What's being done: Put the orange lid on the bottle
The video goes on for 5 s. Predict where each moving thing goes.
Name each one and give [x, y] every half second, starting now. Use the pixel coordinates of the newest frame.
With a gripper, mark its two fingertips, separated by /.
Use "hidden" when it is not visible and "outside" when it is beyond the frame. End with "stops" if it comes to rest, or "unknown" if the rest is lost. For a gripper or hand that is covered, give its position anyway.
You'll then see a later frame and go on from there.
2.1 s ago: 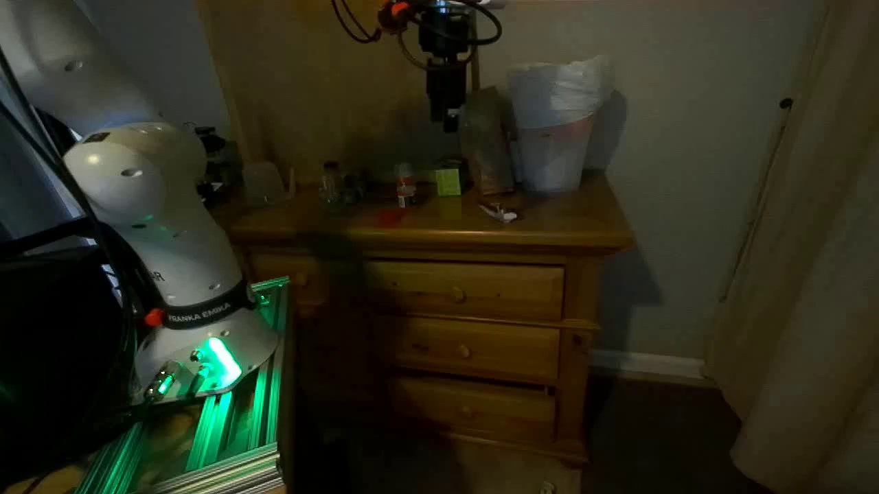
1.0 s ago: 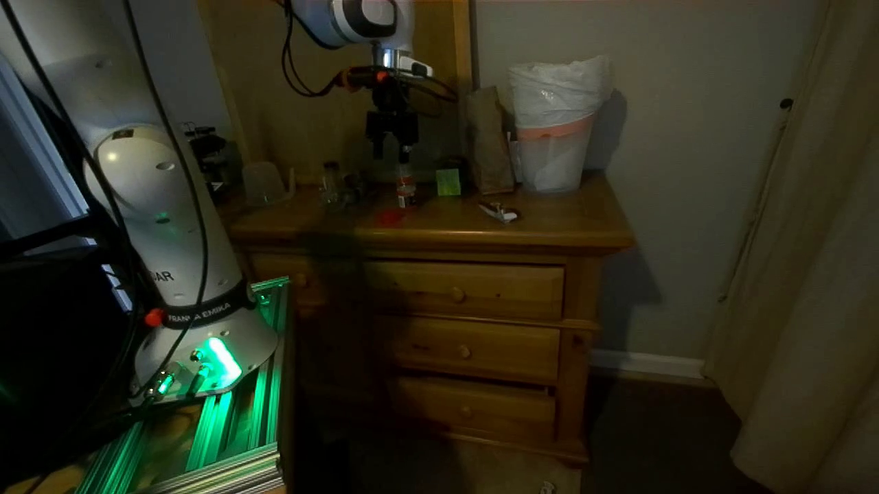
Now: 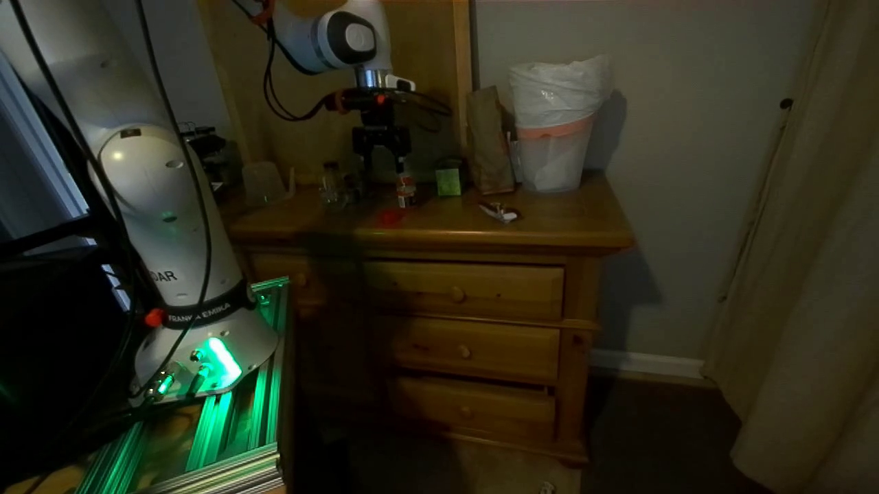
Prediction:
orange lid: [390, 217] [390, 217] [390, 217] [390, 217] [390, 217] [390, 217] [394, 193] [398, 168] [401, 150] [399, 152] [396, 157]
gripper: [400, 172]/[372, 171] [400, 186]/[371, 186] [396, 199]/[367, 196] [400, 205]/[371, 202] [404, 214]/[376, 210] [401, 216]/[384, 213] [406, 207]/[389, 205] [412, 164]/[394, 166] [412, 141]/[393, 144] [410, 148]/[391, 150] [406, 153]/[388, 155]

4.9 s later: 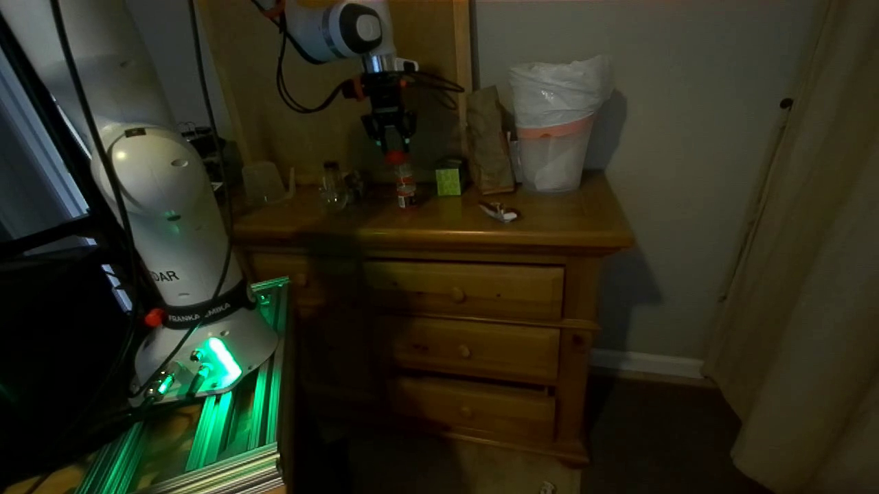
gripper: [406, 152]/[388, 154] [408, 156]/[390, 158] [411, 157]/[393, 158] [413, 160]/[395, 161] [414, 161]/[395, 161] [414, 161]/[396, 162] [414, 164]/[396, 163] [415, 164]/[397, 164] [422, 154]/[392, 154] [418, 120]/[386, 126] [402, 75]/[369, 85]

